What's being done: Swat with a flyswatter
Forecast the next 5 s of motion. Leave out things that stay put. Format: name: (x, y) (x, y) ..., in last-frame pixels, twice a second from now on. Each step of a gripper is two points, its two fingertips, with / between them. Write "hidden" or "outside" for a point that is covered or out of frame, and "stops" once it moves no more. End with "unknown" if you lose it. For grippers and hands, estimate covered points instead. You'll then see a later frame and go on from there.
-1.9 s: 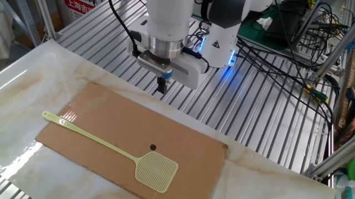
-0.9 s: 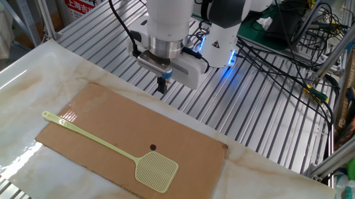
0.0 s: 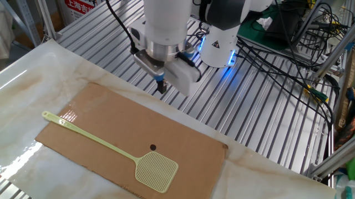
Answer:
gripper: (161, 91)/(161, 91) (152, 90)/(152, 90) (140, 92)/(140, 92) (136, 92)/(136, 92) (136, 92)/(136, 92) (136, 93)/(136, 93) (136, 94)/(136, 94) (124, 101)/(124, 101) (109, 108)/(109, 108) (103, 112)/(103, 112) (95, 118)/(95, 118)

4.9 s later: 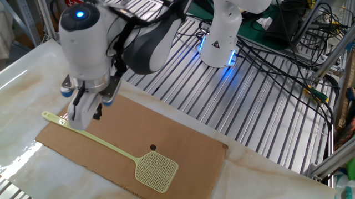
gripper: (99, 116)/(99, 116) (93, 121)/(93, 121) (92, 127)/(92, 127) (89, 130)/(89, 130) (90, 134)/(90, 134) (91, 136)/(91, 136) (93, 135)/(93, 135) stops

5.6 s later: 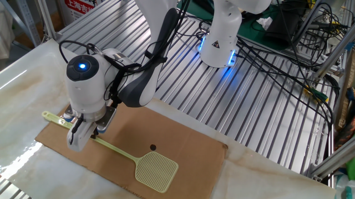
gripper: (95, 136)/(95, 136) (95, 136)/(95, 136) (95, 136)/(95, 136) (99, 128)/(90, 144) (100, 127)/(89, 147) (101, 127)/(90, 148) (100, 127)/(89, 148) (100, 127)/(89, 148) (100, 127)/(89, 148) (100, 127)/(89, 148) (97, 134)/(93, 140)

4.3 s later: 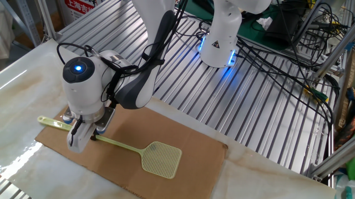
light green flyswatter: (113, 145) (113, 145) (111, 143) (109, 138) (105, 134) (102, 131) (99, 132) (98, 134) (99, 134) (101, 135) (102, 136)
gripper: (100, 127)/(89, 148) (100, 127)/(89, 148) (95, 135)/(94, 137) (93, 131)/(93, 133) (88, 125)/(88, 127) (88, 124)/(88, 125) (86, 126)/(85, 127) (85, 129)/(85, 130) (86, 129)/(86, 130) (90, 127)/(89, 129) (90, 127)/(89, 128)

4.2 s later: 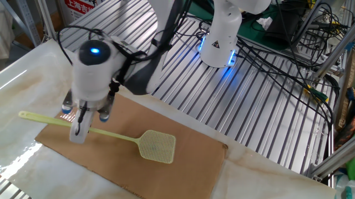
light green flyswatter: (100, 134) (101, 136) (102, 137) (103, 138) (104, 139) (106, 141) (107, 142) (108, 143) stops
gripper: (87, 129)/(87, 130) (90, 127)/(89, 128) (90, 126)/(89, 128) (90, 126)/(90, 128) (90, 126)/(90, 128) (90, 126)/(90, 128) (90, 126)/(90, 128) (90, 126)/(90, 128) (90, 126)/(90, 128) (95, 116)/(85, 138) (95, 115)/(91, 138)

